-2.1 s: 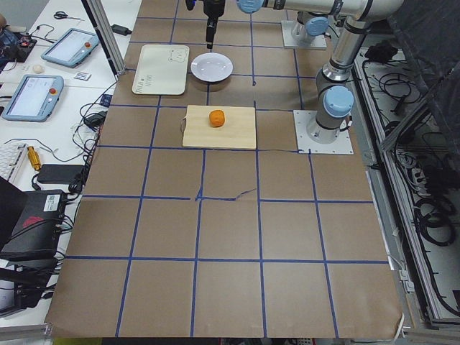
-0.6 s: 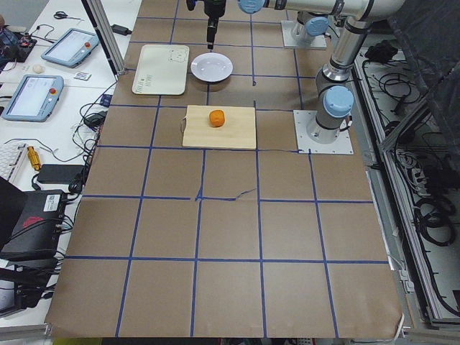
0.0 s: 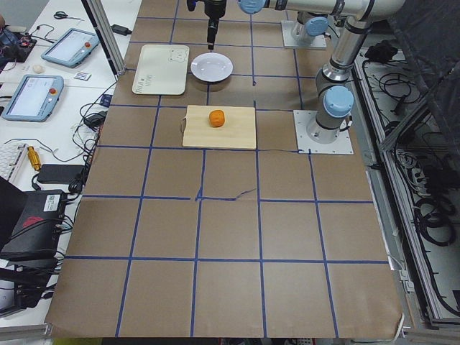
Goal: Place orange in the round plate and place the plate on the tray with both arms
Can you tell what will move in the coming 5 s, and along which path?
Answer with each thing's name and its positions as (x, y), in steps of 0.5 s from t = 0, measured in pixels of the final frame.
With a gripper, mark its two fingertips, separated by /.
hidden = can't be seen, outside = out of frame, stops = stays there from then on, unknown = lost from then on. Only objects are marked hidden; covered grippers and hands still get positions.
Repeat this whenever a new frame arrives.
orange: (217, 118) (217, 118) (217, 118) (217, 117) (216, 117) (216, 116) (214, 94) (212, 72) (213, 66) stops
right gripper: (211, 50)/(211, 47) (213, 74)/(214, 70) (216, 98)/(216, 93) (217, 112)/(217, 106) (215, 117)/(215, 110) (213, 121)/(214, 114) (213, 99)/(213, 92) (214, 77)/(213, 70) (215, 72)/(213, 64) (215, 65)/(214, 59) (215, 58)/(215, 53)

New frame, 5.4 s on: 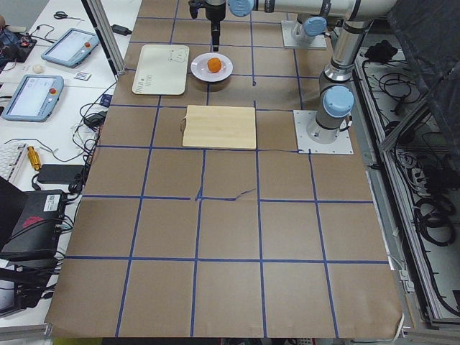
white round plate: (211, 67) (211, 67) (211, 67) (211, 67) (211, 67) (211, 67) (212, 68) (212, 68) (211, 66) (208, 63) (205, 59)
left gripper: outside outside outside outside (211, 47)/(211, 43) (212, 49)/(212, 45) (213, 52)/(213, 49) (214, 55)/(214, 52) (213, 55)/(213, 53) (211, 53)/(211, 50) (209, 50)/(209, 47)

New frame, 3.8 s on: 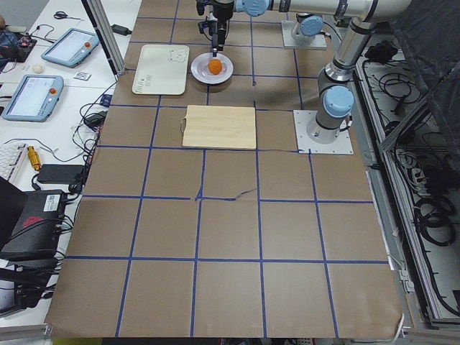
orange: (215, 66) (212, 64) (209, 63) (206, 61) (181, 59) (169, 59) (168, 62) stops
white round plate: (212, 68) (209, 65) (206, 61) (204, 57) (179, 54) (167, 55) (167, 58) (166, 61) stops
left gripper: (214, 57)/(214, 54) (212, 54)/(212, 51) (210, 51)/(210, 48) (208, 48)/(208, 45) (186, 46)/(186, 43) (174, 46)/(174, 43) (172, 48)/(173, 45) (171, 50)/(172, 47) (173, 39)/(173, 36) (175, 29)/(175, 25) outside

